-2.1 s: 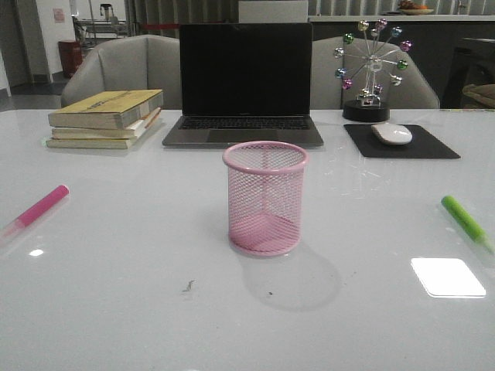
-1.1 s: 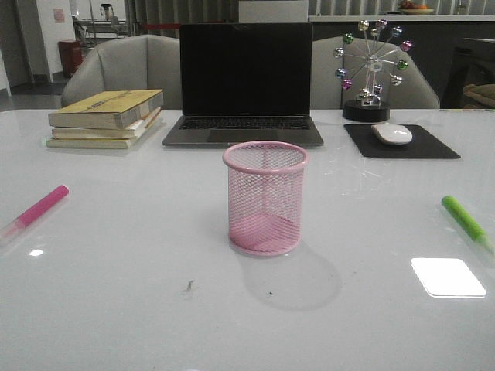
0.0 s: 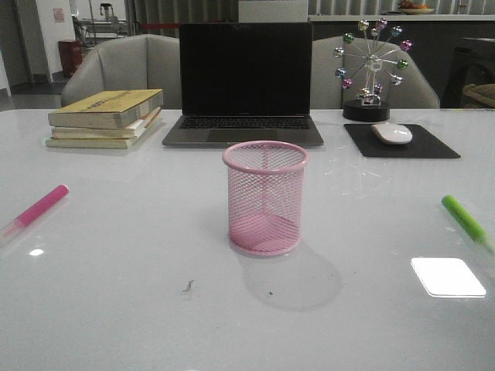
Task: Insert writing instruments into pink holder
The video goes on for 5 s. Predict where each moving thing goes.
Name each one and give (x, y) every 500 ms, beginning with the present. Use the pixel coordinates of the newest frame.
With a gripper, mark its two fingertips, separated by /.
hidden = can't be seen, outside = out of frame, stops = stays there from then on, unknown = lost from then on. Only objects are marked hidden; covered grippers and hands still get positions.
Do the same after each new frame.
green pen: (469, 225) (469, 225) (469, 225) (457, 213) (387, 145) (318, 77) (264, 171) (264, 184) stops
robot's left gripper: outside outside outside outside outside outside outside outside outside outside outside/(15, 146)
robot's right gripper: outside outside (453, 209)/outside (443, 224)/(478, 226) (431, 181)/(454, 182) outside (237, 117)/(264, 115) (284, 27)/(323, 29) outside outside outside

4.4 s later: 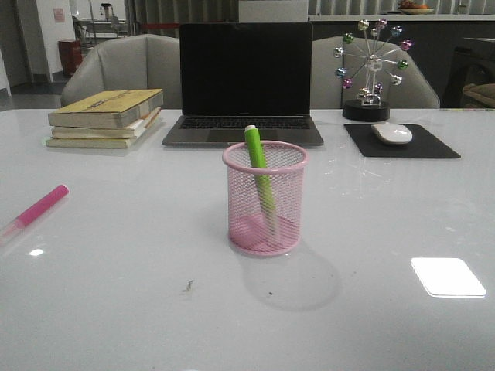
pink pen: (33, 214) (33, 214) (33, 214) (40, 174) (46, 133) (52, 93) (202, 86) (277, 170) (273, 179) (270, 183) (270, 183)
robot's left gripper: outside outside (21, 184)/(69, 186) (30, 198)/(72, 202) (43, 200)/(57, 201) (79, 62)/(94, 64) outside (289, 73)/(324, 76) outside outside outside

